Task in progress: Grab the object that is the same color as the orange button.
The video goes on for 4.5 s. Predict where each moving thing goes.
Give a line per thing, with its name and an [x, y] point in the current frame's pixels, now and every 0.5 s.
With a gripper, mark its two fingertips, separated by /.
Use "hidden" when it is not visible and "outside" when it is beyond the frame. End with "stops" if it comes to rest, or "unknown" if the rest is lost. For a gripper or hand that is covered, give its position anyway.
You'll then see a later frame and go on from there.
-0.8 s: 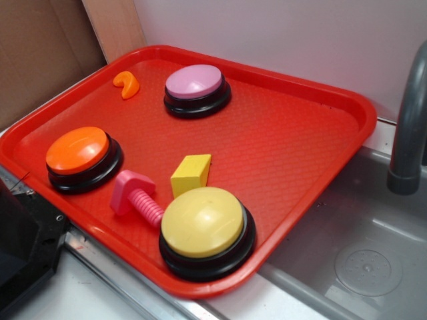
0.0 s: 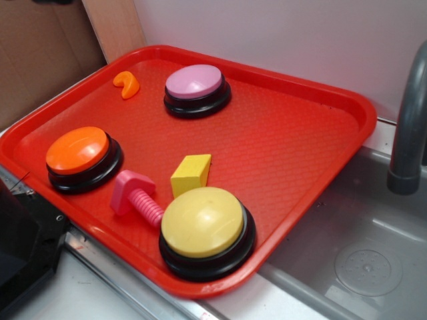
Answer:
orange toy fortune cookie: [127, 85] [127, 85] [127, 85] [127, 85] [127, 84] [129, 84] [129, 83] [124, 65] [124, 47] [135, 33]
robot's right gripper: [17, 4]/[62, 7] [76, 29]/[127, 11] [102, 52]/[144, 31] [112, 82]/[150, 63] [114, 94]/[150, 76] [122, 92]/[145, 78] [124, 91]/[143, 80] [120, 87]/[138, 78] [123, 52]/[144, 44] [137, 40]/[162, 35]

